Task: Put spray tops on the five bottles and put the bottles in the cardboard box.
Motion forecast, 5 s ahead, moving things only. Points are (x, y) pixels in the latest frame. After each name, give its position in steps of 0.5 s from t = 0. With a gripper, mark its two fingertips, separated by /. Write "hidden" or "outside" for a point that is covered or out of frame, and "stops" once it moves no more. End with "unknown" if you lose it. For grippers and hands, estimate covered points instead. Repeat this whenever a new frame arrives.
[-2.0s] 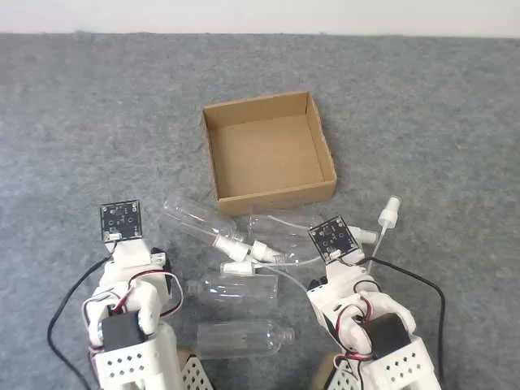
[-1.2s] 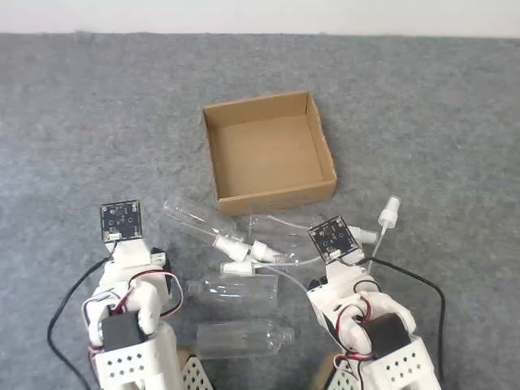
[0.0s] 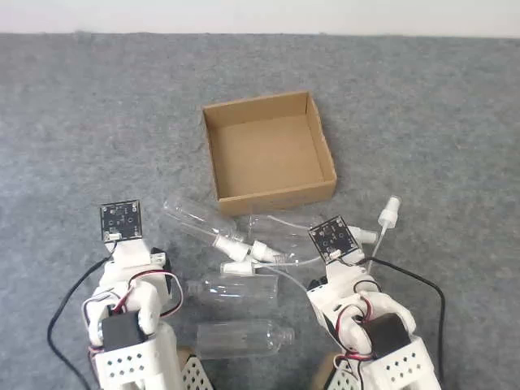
right gripper: (316, 275)/(327, 269) (316, 275)/(327, 269) (316, 275)/(327, 269) (316, 275)/(327, 269) (316, 275)/(327, 269) (316, 275)/(327, 269) (315, 273)/(326, 268) (322, 231)/(330, 229) (324, 226)/(331, 219) (337, 216)/(345, 210) (338, 234)/(346, 222)

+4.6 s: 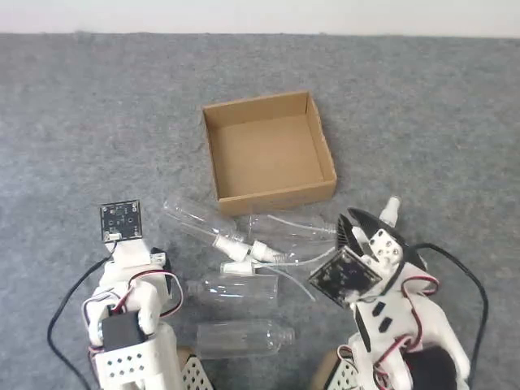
clear plastic bottle: (320, 257) (320, 257) (320, 257) (320, 256) (317, 255) (309, 254) (309, 258) hidden hidden hidden hidden
clear plastic bottle: (202, 221) (202, 221) (202, 221) (202, 221) (200, 225) (192, 239) stops
clear plastic bottle: (290, 228) (290, 228) (290, 228) (290, 228) (286, 228) (280, 226) (279, 227) (279, 229) (279, 229) (279, 226) (279, 224)
clear plastic bottle: (235, 291) (235, 291) (235, 291) (235, 291) (235, 292) (234, 296) (234, 294) (234, 294) (234, 297) (234, 301) (234, 302)
white spray top with tube: (245, 246) (245, 246) (245, 246) (245, 246) (242, 247) (232, 249) stops
white spray top with tube: (252, 260) (252, 260) (252, 260) (251, 260) (246, 263) (226, 269) stops
white spray top with tube: (261, 266) (261, 266) (261, 266) (261, 266) (261, 266) (260, 266) (260, 267) (260, 268) hidden (262, 269) (249, 255)
right gripper: (340, 214)/(349, 208) (337, 239)/(345, 226) (330, 261)/(338, 238) (315, 264)/(321, 229) (311, 269)/(314, 231) (304, 271)/(306, 232) (310, 274)/(310, 235) (295, 283)/(293, 244) (293, 284)/(292, 245) (295, 277)/(299, 243) (295, 272)/(306, 238)

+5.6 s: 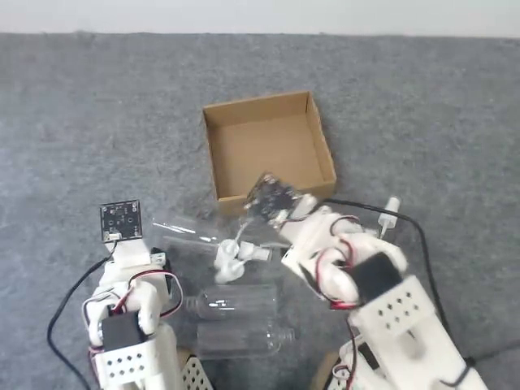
clear plastic bottle: (313, 248) (328, 234) (327, 236) (339, 213) (340, 212) (379, 202) (420, 202) (446, 205) (451, 206) stops
white spray top with tube: (233, 255) (257, 277) stops
white spray top with tube: (244, 247) (272, 248) (272, 248) (299, 256) (301, 265) stops
left gripper: (135, 253)/(151, 250) (135, 253)/(151, 250) (135, 253)/(151, 250) (135, 253)/(151, 250) (135, 253)/(151, 250) (135, 253)/(151, 250) (141, 246)/(157, 244) (141, 195)/(157, 194) (172, 170)/(187, 174) (205, 159)/(220, 168) (211, 170)/(227, 179)
right gripper: (295, 256)/(327, 231) (302, 236)/(340, 213) (300, 237)/(338, 214) (315, 206)/(352, 188) (316, 203)/(349, 186) (353, 189)/(391, 182) (399, 182)/(439, 187) (428, 182)/(469, 195) (433, 182)/(474, 197) stops

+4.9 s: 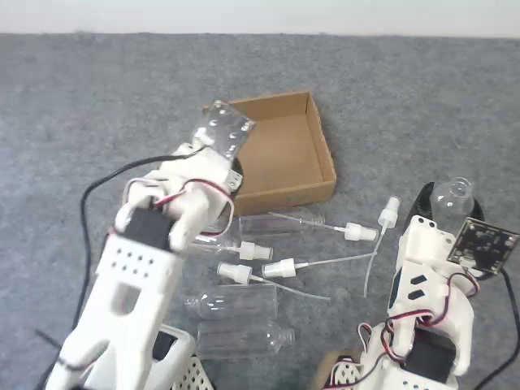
clear plastic bottle: (451, 206) (451, 206) (451, 206) (451, 206) (451, 206) (451, 206) (448, 203) (444, 201) (440, 200) stops
left gripper: (214, 165)/(229, 174) (199, 193)/(216, 197) (185, 200)/(203, 202) (171, 186)/(188, 188) (212, 179)/(230, 184) (269, 189)/(284, 199) (312, 193)/(326, 204) (350, 194)/(364, 206) (374, 199)/(388, 211) (380, 204)/(394, 216) (383, 208)/(398, 220)
right gripper: (433, 182)/(474, 197) (433, 182)/(474, 197) (433, 182)/(474, 197) (433, 182)/(474, 197) (433, 182)/(474, 197) (433, 182)/(474, 197) (429, 176)/(473, 189) (423, 169)/(472, 179) (417, 166)/(470, 175) stops

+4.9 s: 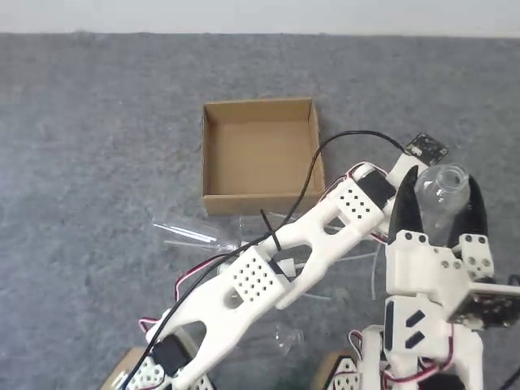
clear plastic bottle: (440, 201) (440, 201) (438, 202) (440, 205) (442, 207) (443, 208) (442, 209) stops
white spray top with tube: (385, 232) (383, 231) (378, 231) (373, 231) (367, 232) (366, 233) (372, 235) (377, 236) (372, 235) (352, 228) (348, 218)
white spray top with tube: (338, 229) (338, 229) (333, 227) (328, 227) (323, 227) (320, 227) (320, 227) (320, 227) (318, 226) (310, 223) (310, 223)
left gripper: (383, 208)/(398, 220) (381, 207)/(396, 219) (375, 209)/(391, 219) (372, 209)/(388, 219) (369, 209)/(385, 220) (368, 209)/(383, 220) (369, 209)/(384, 221) (370, 209)/(384, 221) (367, 212)/(382, 222) (363, 208)/(374, 215) (357, 194)/(367, 200)
right gripper: (417, 166)/(470, 175) (417, 167)/(470, 175) (414, 168)/(466, 175) (417, 169)/(470, 177) (419, 170)/(473, 179) (420, 171)/(474, 181) (418, 173)/(472, 182) (417, 174)/(470, 184) (415, 175)/(469, 185) (416, 175)/(469, 185) (418, 176)/(473, 186)

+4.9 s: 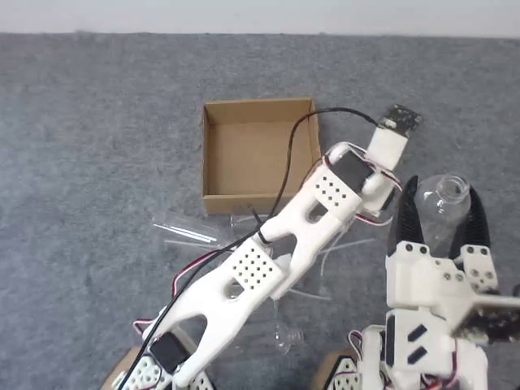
clear plastic bottle: (440, 211) (447, 216) (435, 215) (385, 217) (340, 222) (303, 229) (280, 240) (257, 252) (249, 258) (245, 262) (241, 266)
white spray top with tube: (349, 222) (339, 195) (321, 132) (294, 71) (235, 87) (192, 113) (174, 152) (155, 191) (166, 198) (185, 196) (200, 195)
white spray top with tube: (300, 259) (290, 248) (284, 246) (302, 257) stops
left gripper: (359, 198)/(370, 205) (346, 166)/(357, 171) (325, 93)/(341, 97) (293, 27)/(323, 33) (222, 37)/(262, 43) (169, 63)/(216, 68) (144, 110)/(192, 116) (119, 157)/(169, 163) (133, 164)/(180, 171) (157, 161)/(199, 169) (175, 159)/(214, 167)
right gripper: (417, 175)/(471, 186) (423, 178)/(479, 188) (409, 179)/(463, 184) (353, 185)/(396, 172) (307, 199)/(346, 181) (269, 215)/(304, 192) (246, 233)/(276, 206) (222, 252)/(248, 221) (215, 260)/(239, 228) (212, 266)/(234, 234) (210, 271)/(231, 238)

